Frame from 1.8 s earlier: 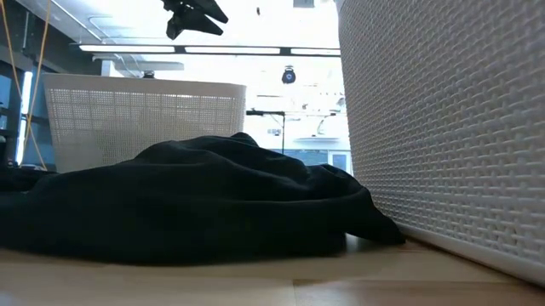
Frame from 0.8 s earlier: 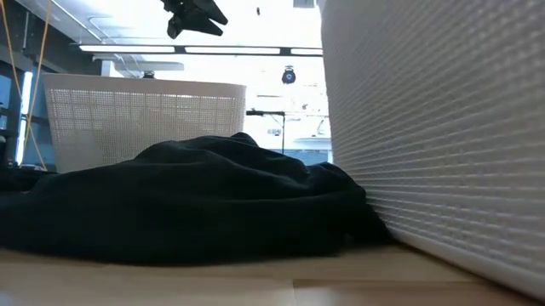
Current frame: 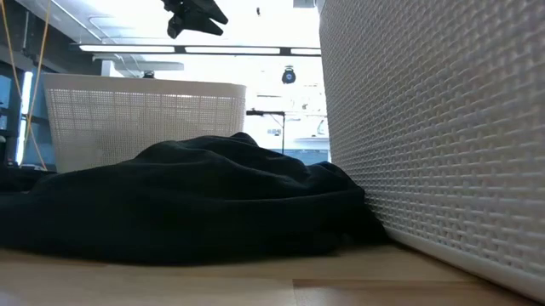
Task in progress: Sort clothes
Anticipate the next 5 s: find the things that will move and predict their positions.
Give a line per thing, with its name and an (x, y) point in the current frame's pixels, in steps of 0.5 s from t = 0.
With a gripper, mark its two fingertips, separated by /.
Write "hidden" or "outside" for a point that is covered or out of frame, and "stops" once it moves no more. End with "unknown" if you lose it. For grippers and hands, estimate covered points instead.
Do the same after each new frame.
robot's left gripper: (222, 34)/(226, 24) (222, 33)/(226, 24) (224, 30)/(228, 20) (226, 23)/(230, 11) (226, 23)/(229, 11) (225, 18)/(228, 6) (216, 20)/(218, 7) (122, 10)/outside (131, 54)/outside (187, 158)/(127, 141) (191, 252)/(146, 272)
robot's right gripper: outside outside outside outside/(336, 17) (299, 123)/(314, 125) (296, 120)/(311, 119) (308, 72)/(313, 79) (306, 68)/(314, 81) (314, 51)/(319, 67) (321, 54)/(324, 69) (330, 62)/(331, 75)

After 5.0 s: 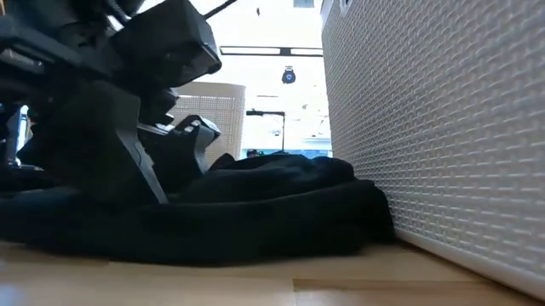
large black garment: (192, 215) (152, 205) (177, 125) (203, 45) (197, 57) hidden hidden hidden hidden hidden hidden
robot's left gripper: (191, 252)/(146, 272) (143, 224)/(142, 223) (183, 55)/(183, 54) outside (216, 33)/(217, 33) (179, 124)/(179, 124) (164, 141)/(169, 139) (183, 104)/(197, 92) (193, 87)/(205, 74) (191, 87)/(204, 74) (192, 74)/(203, 59)
robot's right gripper: (330, 62)/(331, 75) (321, 55)/(323, 68) (306, 39)/(308, 52) (306, 39)/(308, 52) (304, 39)/(310, 55) (305, 46)/(315, 60) (286, 49)/(298, 64) (287, 117)/(303, 124) (272, 112)/(289, 117) (276, 121)/(290, 123) outside

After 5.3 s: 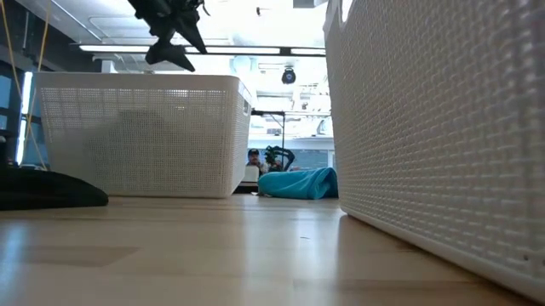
white woven basket: (446, 132) (442, 130) (411, 121) (404, 143) (424, 138) (419, 139) (419, 139) (419, 139) (419, 139) (412, 143) (376, 133)
robot's left gripper: (193, 70)/(204, 54) (195, 68)/(205, 51) (196, 68)/(205, 51) (197, 67)/(205, 50) (198, 65)/(205, 49) (198, 65)/(206, 48) (197, 65)/(208, 47) (206, 57)/(214, 38) (221, 39)/(227, 20) (226, 35)/(232, 16) (223, 27)/(228, 7)
robot's right gripper: outside (380, 74)/(377, 85) (407, 98)/(408, 98) (509, 68)/(509, 68) (515, 26)/(524, 28) (376, 24)/(391, 43) (310, 128)/(324, 130) (322, 93)/(329, 94) (412, 52)/(402, 64) (379, 94)/(375, 99) (359, 99)/(359, 99)

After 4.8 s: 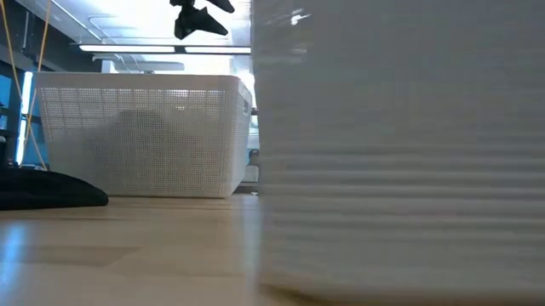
white woven basket: (402, 149) (337, 109) (244, 131) (207, 124) (203, 121) (203, 121) (203, 121) (203, 121) (203, 121) (203, 121) (198, 122)
robot's left gripper: (225, 33)/(231, 14) (214, 9)/outside outside outside outside outside (206, 2)/outside (204, 5)/outside (205, 2)/outside outside outside
robot's right gripper: (347, 101)/(347, 101) (420, 83)/(420, 83) (367, 43)/(367, 43) (312, 30)/(326, 49) (332, 67)/(335, 78) (317, 145)/(326, 147) (314, 188)/(321, 189) (356, 178)/(356, 178) (377, 33)/(377, 33) outside (262, 58)/(262, 60)

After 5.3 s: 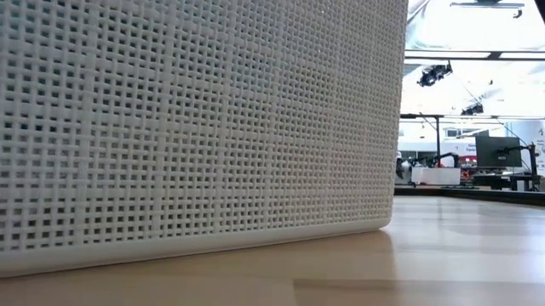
small black garment: hidden hidden hidden hidden (49, 188) (49, 188) (49, 188) (49, 188) (51, 189) (58, 191) (71, 187)
white woven basket: (195, 123) (195, 123) (224, 120) (254, 116) (332, 111) (434, 121) (453, 128) stops
robot's left gripper: outside outside outside (99, 42)/(100, 27) outside outside outside (188, 19)/outside (23, 123)/(39, 120) (49, 182)/(80, 180) (68, 209)/(78, 207)
robot's right gripper: (261, 6)/(264, 31) outside outside outside outside outside outside outside outside outside outside

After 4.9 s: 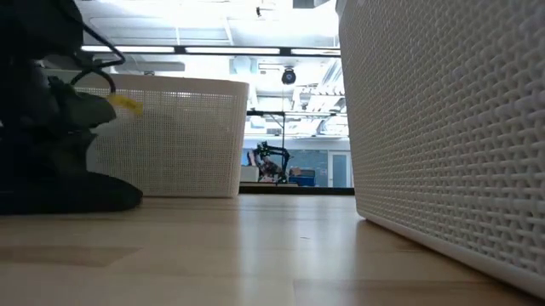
small black garment: (65, 194) (109, 140) (154, 86) (189, 43) hidden hidden hidden hidden hidden hidden hidden
white woven basket: (143, 133) (143, 133) (143, 133) (143, 133) (143, 133) (143, 133) (144, 133) (148, 131) (153, 125) (141, 132) (141, 132)
robot's left gripper: (64, 208)/(77, 206) (118, 150)/(118, 150) outside (191, 36)/(191, 36) (155, 116)/(159, 115) (161, 59)/(174, 52) (155, 6)/outside (156, 8)/outside (155, 9)/outside (155, 7)/outside outside
robot's right gripper: outside outside outside outside outside outside/(266, 2) (211, 75)/(217, 79) (214, 102)/(214, 102) (205, 78)/(205, 78) (198, 90)/(200, 93) (224, 16)/(232, 29)

